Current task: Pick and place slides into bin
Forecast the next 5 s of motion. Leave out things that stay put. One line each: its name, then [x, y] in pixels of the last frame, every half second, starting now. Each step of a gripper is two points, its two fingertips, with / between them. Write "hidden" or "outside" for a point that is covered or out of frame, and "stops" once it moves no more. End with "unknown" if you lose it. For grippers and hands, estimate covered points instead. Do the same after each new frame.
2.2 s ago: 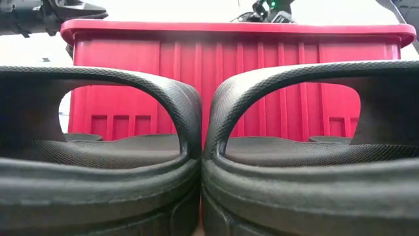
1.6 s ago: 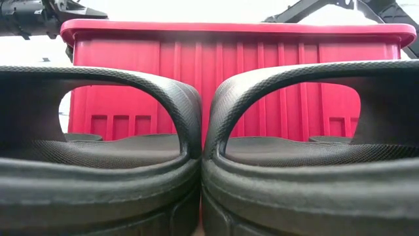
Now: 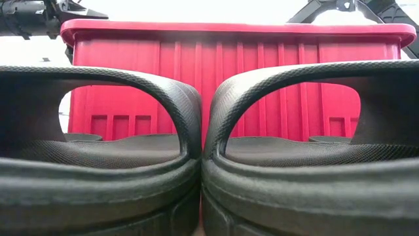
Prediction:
robot's right gripper: [273, 132]/[273, 132] [270, 139]/[270, 140] [266, 143]/[264, 145] [260, 137]/[257, 140] [264, 133]/[261, 134] [246, 99]/[244, 101] [231, 118]/[231, 118] [229, 130]/[229, 130] [231, 135]/[231, 135] [249, 141]/[249, 141] [242, 131]/[242, 131]

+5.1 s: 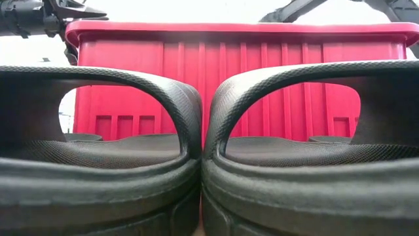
robot's left gripper: [107, 17]/[106, 14] [104, 9]/[103, 6] [99, 0]/outside outside outside outside outside outside [412, 3]/outside [381, 91]/outside [377, 107]/outside
robot's right gripper: [232, 120]/[232, 120] [226, 1]/[226, 1] outside outside outside outside outside outside outside outside outside

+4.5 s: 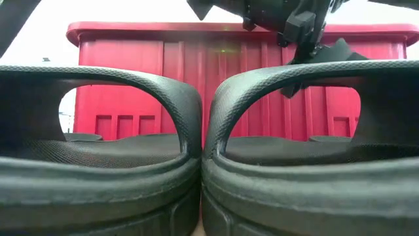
black slide sandal: [386, 146] [386, 146] [385, 128] [383, 33] hidden hidden hidden [198, 26] hidden hidden hidden
robot's left gripper: [381, 91]/outside [377, 107]/outside [416, 102]/outside outside outside outside outside [223, 25]/[223, 25] [215, 67]/[215, 67] [223, 85]/[223, 85] [220, 98]/[220, 98]

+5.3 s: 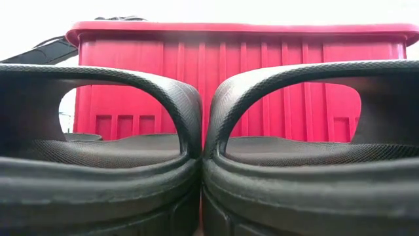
robot's left gripper: [217, 105]/[217, 105] [220, 113]/[220, 113] [218, 124]/[216, 122] [217, 127]/[215, 123] [220, 94]/[217, 89] outside outside outside outside outside outside

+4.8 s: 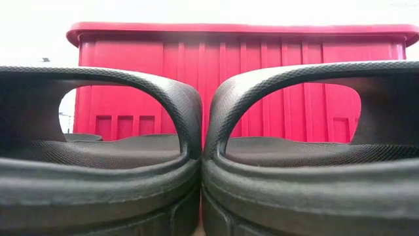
black slide sandal: [316, 161] [316, 161] [316, 161] [316, 161] [316, 161] [316, 161] [316, 161] [316, 160] [316, 133] [314, 46] hidden
robot's right gripper: outside outside outside outside outside/[265, 47] [282, 124]/[273, 149] [281, 105]/[271, 132] [309, 117]/[295, 150] [298, 88]/[297, 92] outside outside

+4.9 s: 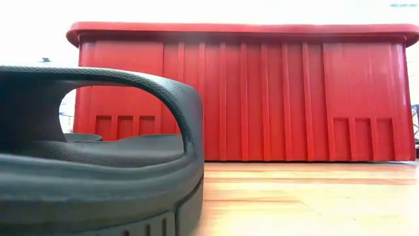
black slide sandal: hidden hidden [237, 24] [242, 34] hidden hidden hidden hidden hidden hidden hidden
robot's right gripper: outside outside outside [210, 35]/[210, 35] [194, 81]/[194, 81] [187, 99]/[187, 99] [187, 111]/[187, 111] [187, 113]/[187, 113] [187, 103]/[187, 103] [188, 103]/[187, 106] [187, 103]/[185, 109]

